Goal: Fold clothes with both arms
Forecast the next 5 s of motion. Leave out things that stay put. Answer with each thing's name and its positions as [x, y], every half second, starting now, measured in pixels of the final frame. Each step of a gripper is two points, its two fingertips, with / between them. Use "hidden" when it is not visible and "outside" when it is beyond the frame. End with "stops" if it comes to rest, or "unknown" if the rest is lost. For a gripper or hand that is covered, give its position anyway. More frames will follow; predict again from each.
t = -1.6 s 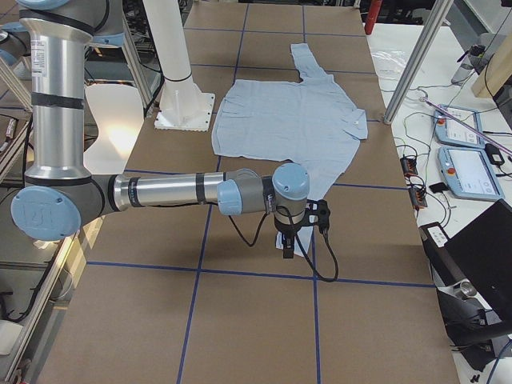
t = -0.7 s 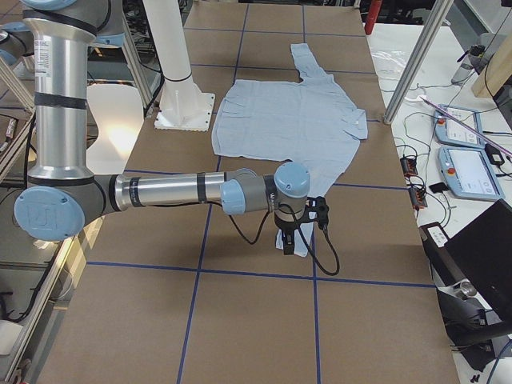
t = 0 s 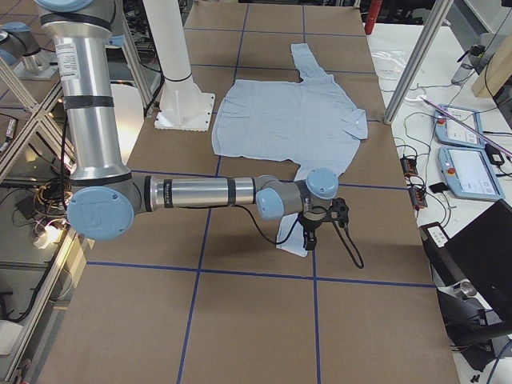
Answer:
robot's right gripper: [303, 222]/[305, 246] [308, 232]/[310, 254] [305, 238]/[307, 260] [303, 238]/[304, 258] [302, 240]/[303, 258] [302, 243]/[303, 257] [301, 245]/[302, 257] [305, 248]/[305, 248] [310, 222]/[310, 223] [306, 175]/[306, 175] [312, 118]/[312, 119]

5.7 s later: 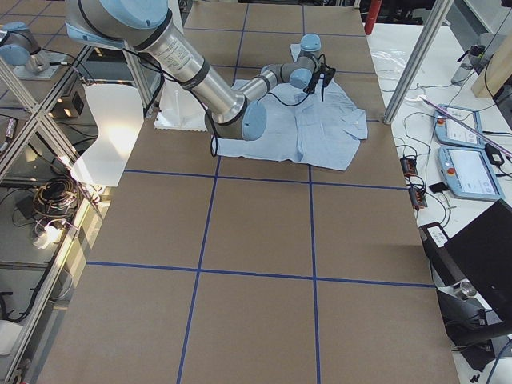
robot's left gripper: outside outside outside/[289, 3] [298, 12]/[297, 18] [302, 31]/[301, 37] [304, 39]/[303, 45] stops
robot's right gripper: [313, 93]/[312, 93] [314, 94]/[314, 94] [319, 84]/[312, 93] [319, 80]/[309, 94] [317, 96]/[306, 111] [316, 109]/[305, 125] stops

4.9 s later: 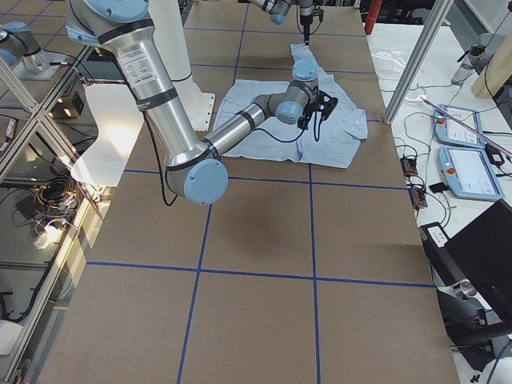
robot's left gripper: [307, 41]/[307, 46] [306, 42]/[306, 46] [306, 42]/[305, 46] [305, 43]/[305, 47] [305, 44]/[304, 48] [305, 46]/[305, 46] [306, 53]/[306, 53] [304, 84]/[304, 84] [309, 106]/[309, 106] [311, 115]/[311, 115] [309, 116]/[314, 118]
robot's right gripper: [318, 112]/[306, 128] [318, 112]/[306, 128] [317, 112]/[306, 129] [318, 112]/[306, 128] [318, 112]/[306, 128] [318, 112]/[306, 129] [319, 125]/[309, 142] [318, 148]/[310, 166] [316, 156]/[308, 175] stops

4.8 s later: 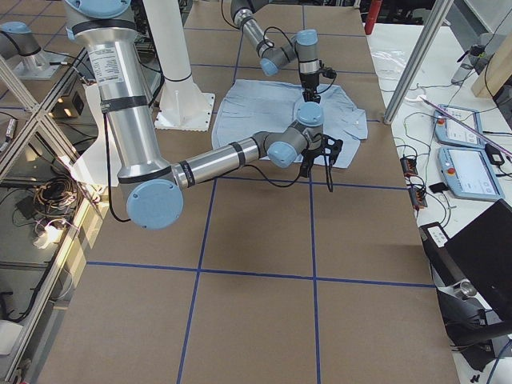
robot's left gripper: [312, 116]/[313, 117] [304, 111]/[312, 114] [294, 96]/[300, 99] [284, 73]/[285, 76] [280, 67]/[281, 69] [280, 66]/[281, 69] [280, 67]/[281, 69] [280, 67]/[281, 69] [280, 67]/[281, 69] [277, 67]/[279, 70] [257, 69]/[260, 73]
robot's right gripper: [315, 156]/[307, 175] [311, 150]/[302, 169] [277, 144]/[268, 162] [248, 141]/[236, 156] [233, 143]/[219, 155] [228, 146]/[214, 155] [226, 146]/[213, 155] [224, 150]/[215, 156] [221, 152]/[219, 153] stops

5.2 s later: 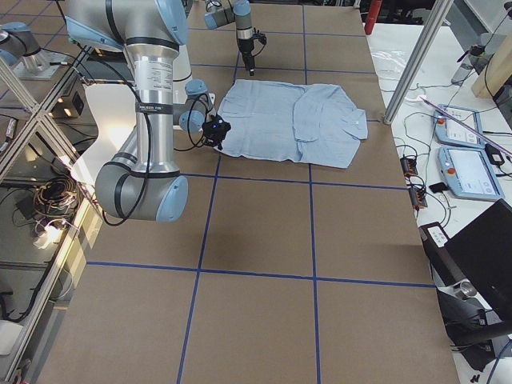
robot's left gripper: [249, 71]/[253, 76] [238, 76]/[242, 82] [237, 78]/[240, 82] [237, 79]/[239, 82] [237, 80]/[238, 83] [235, 80]/[237, 83] [236, 82]/[236, 82] [235, 81]/[235, 81] [225, 74]/[226, 74] [223, 68]/[223, 68] [247, 60]/[247, 60]
robot's right gripper: [221, 149]/[221, 149] [221, 149]/[221, 149] [221, 148]/[221, 148] [221, 148]/[221, 148] [221, 148]/[221, 148] [221, 148]/[221, 148] [222, 148]/[221, 148] [221, 146]/[221, 146] [216, 142]/[216, 142] [214, 136]/[214, 136] [238, 125]/[238, 125]

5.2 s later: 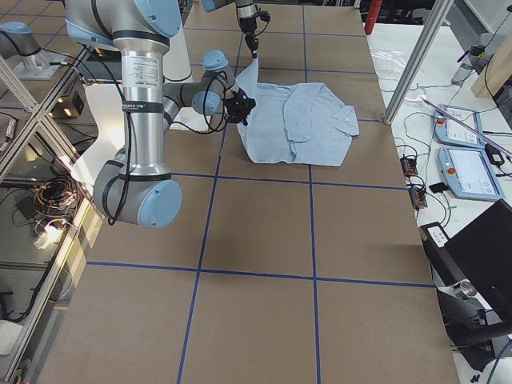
light blue long-sleeved shirt: [294, 121] [301, 122] [306, 123] [309, 123] [312, 123] stops
robot's left gripper: [256, 59]/[256, 59] [277, 63]/[277, 63] [297, 67]/[297, 67] [308, 70]/[308, 70] [321, 75]/[321, 75] [328, 77]/[328, 77] [330, 80]/[330, 80] [330, 79]/[330, 79] [326, 74]/[329, 76] stops
robot's right gripper: [247, 125]/[247, 125] [277, 130]/[277, 130] [302, 131]/[302, 131] [316, 138]/[316, 138] [331, 146]/[331, 146] [337, 152]/[337, 152] [337, 156]/[337, 156] [337, 155]/[334, 157] [326, 147]/[312, 158] [297, 144]/[282, 156] [292, 151]/[277, 162]

